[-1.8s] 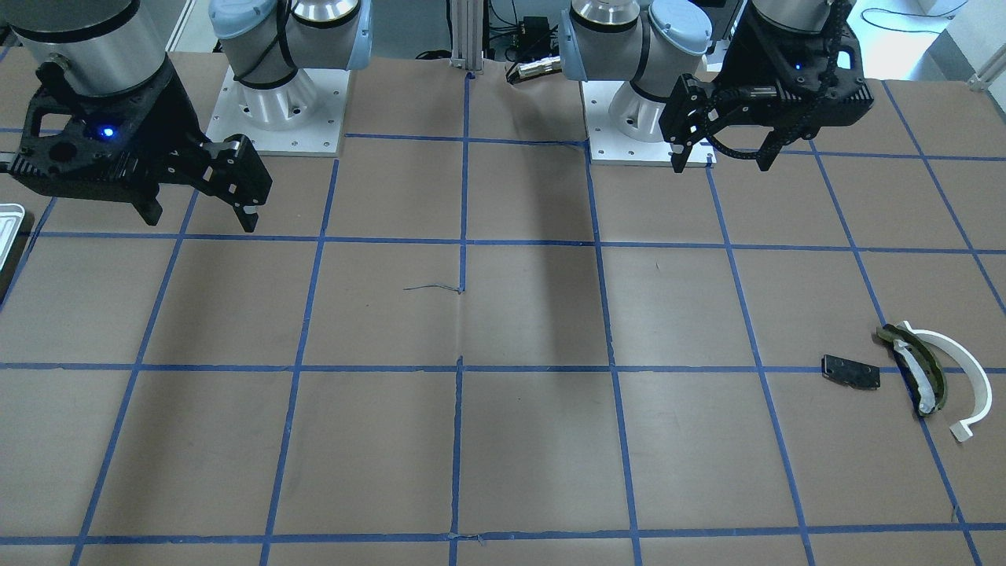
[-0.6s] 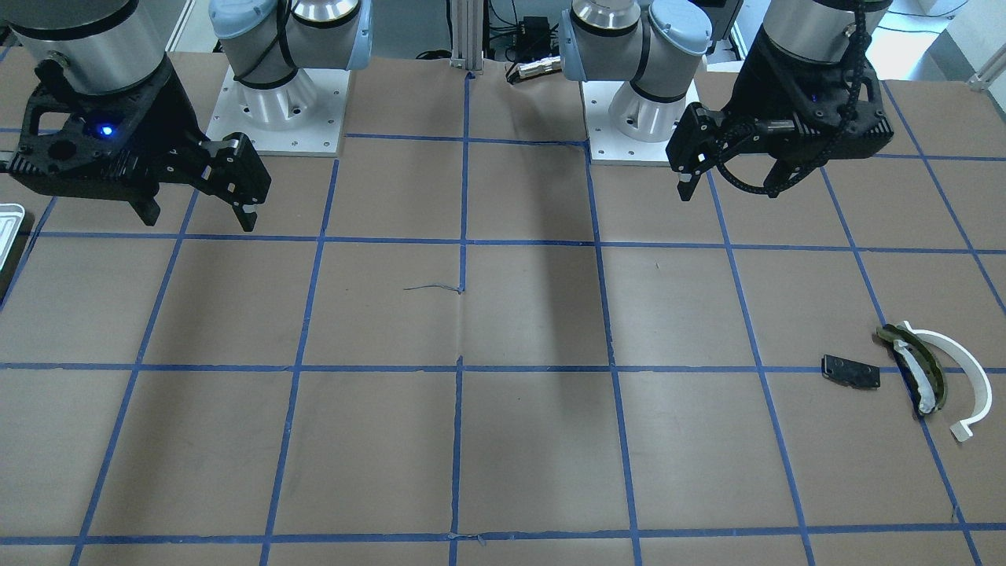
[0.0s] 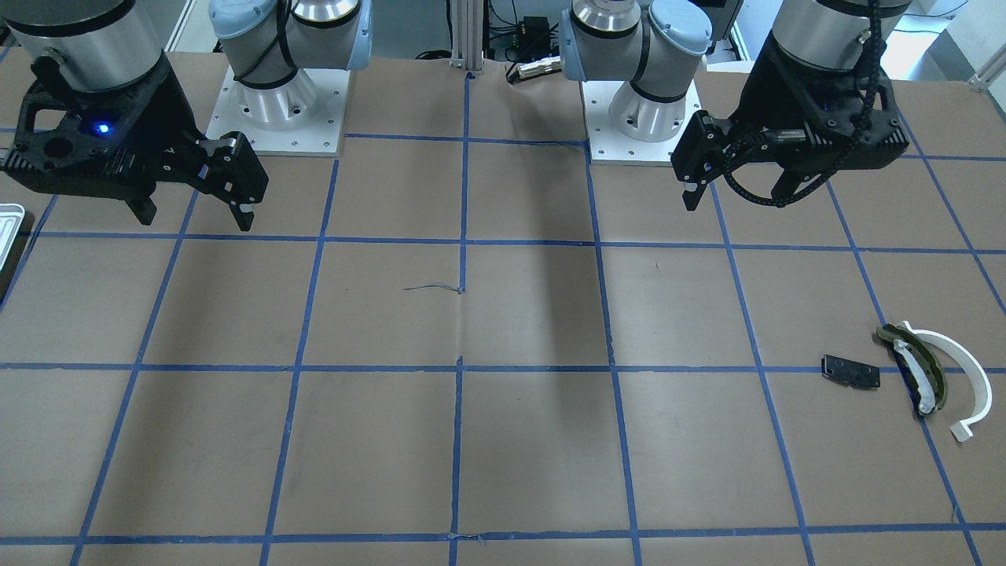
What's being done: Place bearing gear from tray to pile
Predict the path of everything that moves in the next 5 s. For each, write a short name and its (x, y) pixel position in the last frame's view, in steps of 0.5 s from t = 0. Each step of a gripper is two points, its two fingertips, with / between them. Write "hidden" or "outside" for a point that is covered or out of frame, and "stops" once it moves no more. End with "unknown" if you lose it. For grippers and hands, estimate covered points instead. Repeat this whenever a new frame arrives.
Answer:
robot's right gripper: (245, 224)/(155, 218) (247, 224)/(157, 219) (155, 230)/(59, 234) outside outside outside outside outside outside outside outside

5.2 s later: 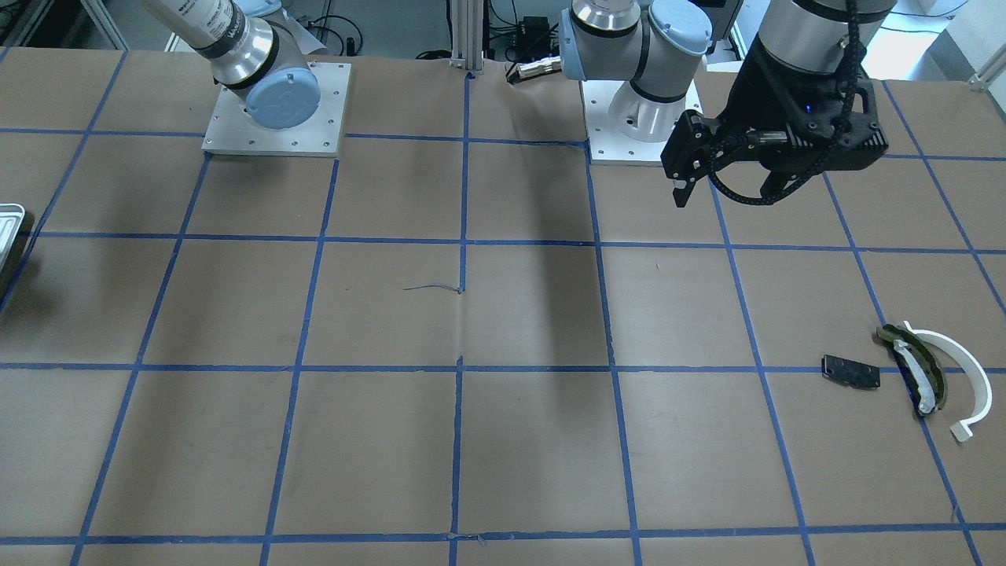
robot's left gripper: (761, 200)/(681, 202) (762, 199)/(682, 201) (763, 198)/(683, 200) (762, 197)/(683, 199) (762, 197)/(682, 200) (762, 196)/(682, 198) (749, 190)/(670, 189) (728, 197)/(652, 194) (663, 277)/(591, 276) (520, 327)/(456, 329) (477, 345)/(419, 348)
robot's right gripper: outside outside outside (69, 317)/(49, 320) (265, 336)/(248, 335) (409, 339)/(395, 336) (454, 346)/(438, 342) (419, 357)/(373, 351) (214, 350)/(153, 357) (9, 351)/outside outside

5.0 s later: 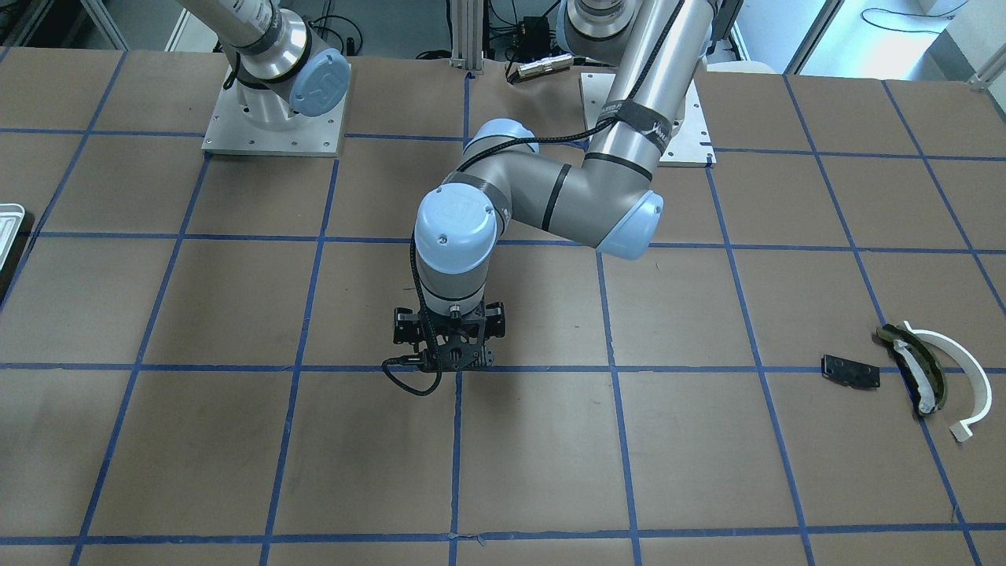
robot's left gripper: (478, 343)/(419, 347) (472, 355)/(419, 360) (480, 350)/(429, 354) (473, 355)/(442, 358) (479, 355)/(460, 357) (616, 349)/(597, 351) (764, 326)/(745, 326) (811, 313)/(794, 313) (816, 317)/(799, 316) (843, 327)/(802, 326) (847, 323)/(794, 324)
robot's right gripper: outside outside outside outside outside outside outside outside outside (66, 329)/(45, 331) (320, 355)/(302, 355)

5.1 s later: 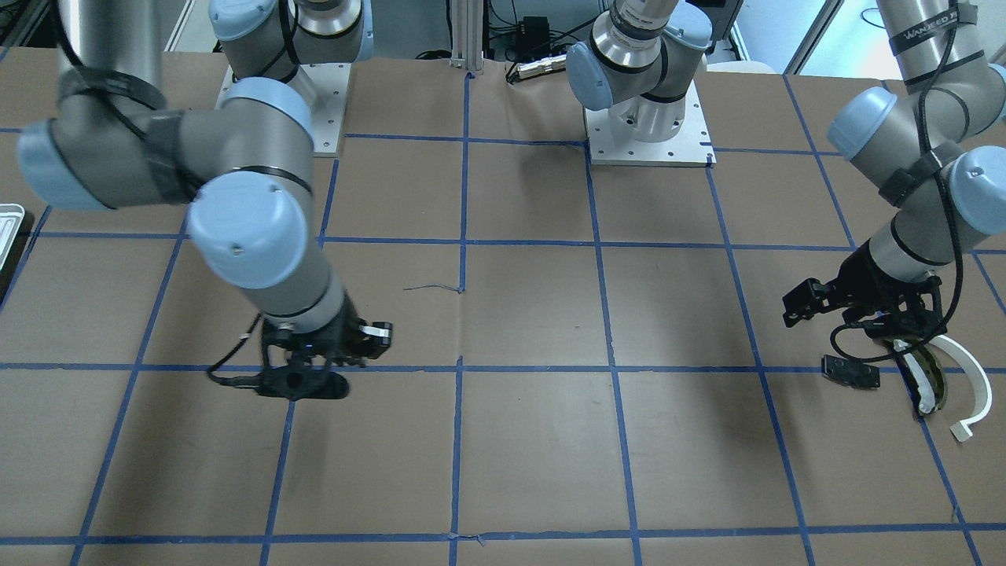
robot's left gripper: (840, 321)/(786, 323) (799, 314)/(742, 316) (729, 311)/(674, 314) (643, 308)/(587, 314) (527, 330)/(473, 337) (501, 363)/(448, 371) (497, 371)/(449, 379) (488, 376)/(457, 380) (484, 375)/(466, 378) (548, 379)/(529, 380) (743, 354)/(724, 354)
robot's right gripper: (363, 359)/(345, 358) (465, 366)/(451, 365) (467, 370)/(427, 364) (327, 314)/(254, 304) (265, 233)/(181, 224) (261, 237)/(174, 228) (264, 248)/(175, 240) (283, 268)/(193, 262) stops

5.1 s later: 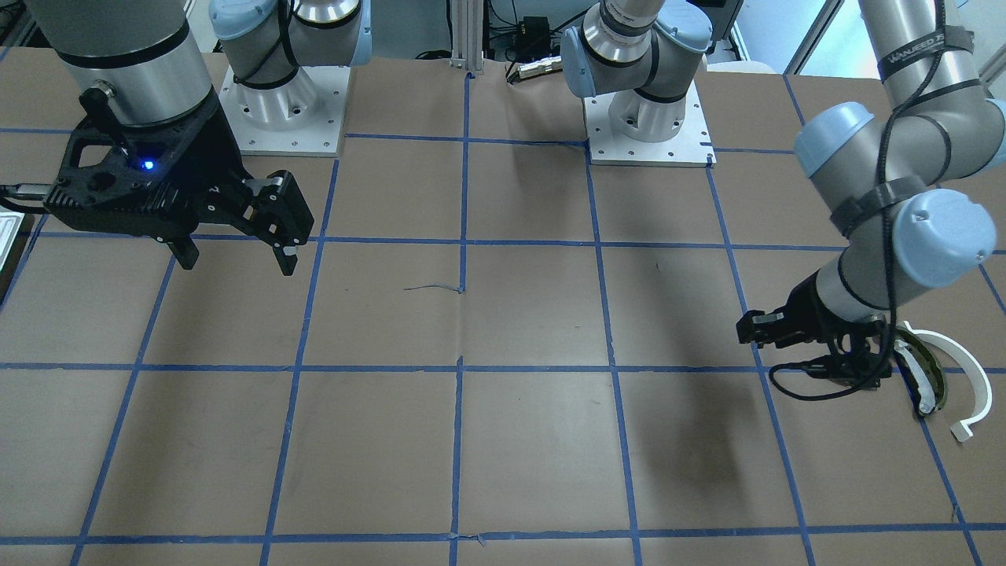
robot's left gripper: (769, 345)/(749, 345) (817, 329)/(800, 329) (812, 328)/(796, 328) (807, 325)/(790, 325) (826, 323)/(772, 324) (767, 269)/(700, 269) (728, 202)/(649, 197) (744, 189)/(665, 189) (752, 183)/(673, 185) stops

